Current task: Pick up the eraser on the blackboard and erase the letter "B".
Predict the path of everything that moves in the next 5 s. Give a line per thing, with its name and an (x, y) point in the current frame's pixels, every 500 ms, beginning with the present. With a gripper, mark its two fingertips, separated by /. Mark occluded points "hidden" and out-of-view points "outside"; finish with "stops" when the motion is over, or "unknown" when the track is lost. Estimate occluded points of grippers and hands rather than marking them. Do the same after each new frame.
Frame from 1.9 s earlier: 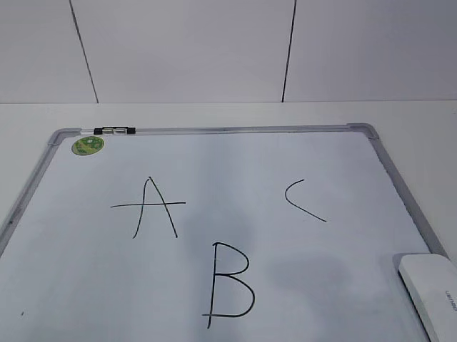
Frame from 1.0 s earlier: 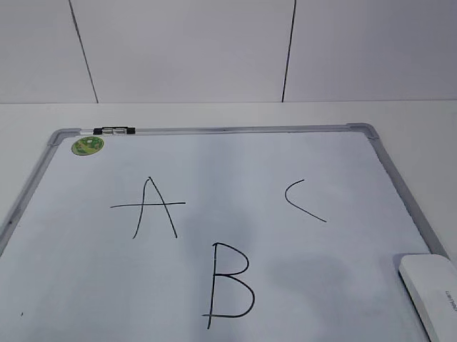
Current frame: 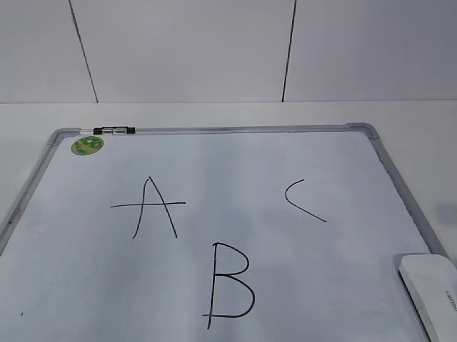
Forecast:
robot's left gripper: outside outside/(9, 167) (23, 183)/(40, 184) (34, 188)/(50, 190) (36, 193)/(51, 195) (38, 190)/(53, 192) (40, 198)/(54, 200) (42, 199)/(54, 201) (48, 200)/(50, 200) stops

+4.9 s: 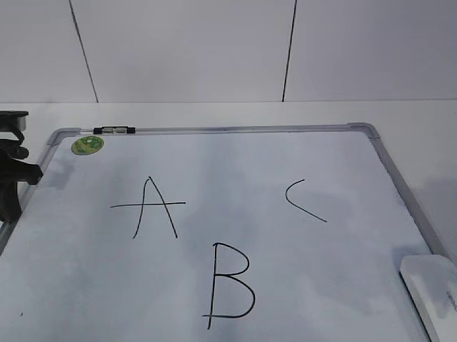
white whiteboard eraser: (441, 302) (441, 302) (441, 302) (440, 303) (439, 304) (439, 305) (440, 305) (442, 298) (416, 280) (327, 273) (253, 292)
robot's right gripper: outside (446, 316)/outside (428, 293)/outside (425, 305)/outside (410, 316)/outside (416, 316)/outside (416, 316)/outside (419, 318)/outside (408, 279)/(456, 276) (291, 264)/(336, 251) (214, 308)/(255, 285)

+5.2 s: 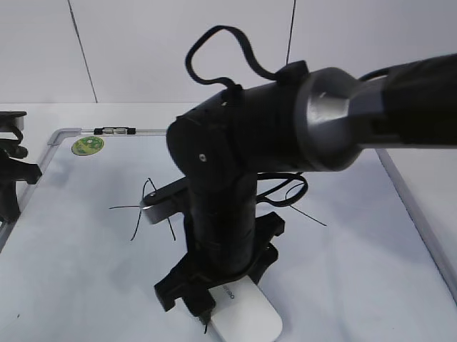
white whiteboard eraser: (237, 304) (207, 314) (222, 295) (247, 263) (267, 256) (262, 239) (212, 290) (223, 297) (246, 274) (275, 250) (246, 270)
robot's right gripper: (202, 319)/(242, 289) (167, 334)/(207, 297) (179, 308)/(219, 279) (224, 259)/(260, 242) (235, 250)/(270, 233) (231, 225)/(266, 205) (184, 299)/(220, 264) (192, 321)/(222, 282) (229, 272)/(261, 248) (250, 254)/(282, 233) (230, 255)/(264, 229)

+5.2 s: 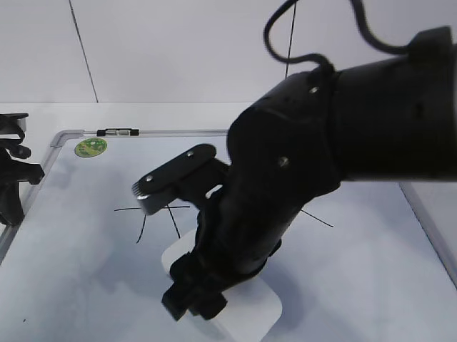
white whiteboard eraser: (221, 288) (215, 311) (215, 312) (214, 297) (240, 266) (281, 234) (331, 206) (381, 184) (413, 186) (395, 195) (391, 195)
robot's right gripper: (196, 294)/(231, 259) (186, 334)/(220, 296) (188, 333)/(221, 294) (194, 315)/(226, 279) (231, 260)/(263, 237) (252, 249)/(285, 228) (273, 203)/(311, 189) (352, 173)/(394, 169) (384, 184)/(424, 181) (370, 193)/(407, 190) (368, 193)/(404, 191)

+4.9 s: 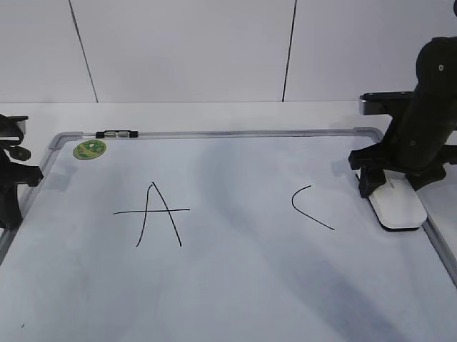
robot's left gripper: (48, 209)/(49, 209) (48, 209)/(49, 209) (48, 210)/(49, 210) (47, 210)/(48, 210) (47, 211)/(48, 211) (46, 214)/(47, 214) (43, 215)/(46, 216) (34, 206)/(54, 207) (35, 155)/(53, 156) outside/(13, 79) outside
robot's right gripper: (368, 194)/(404, 191) (369, 193)/(405, 190) (368, 194)/(407, 191) (371, 189)/(415, 185) (368, 162)/(410, 162) (360, 152)/(401, 154) (367, 125)/(410, 127) (382, 97)/(427, 101) (410, 104)/outside outside outside

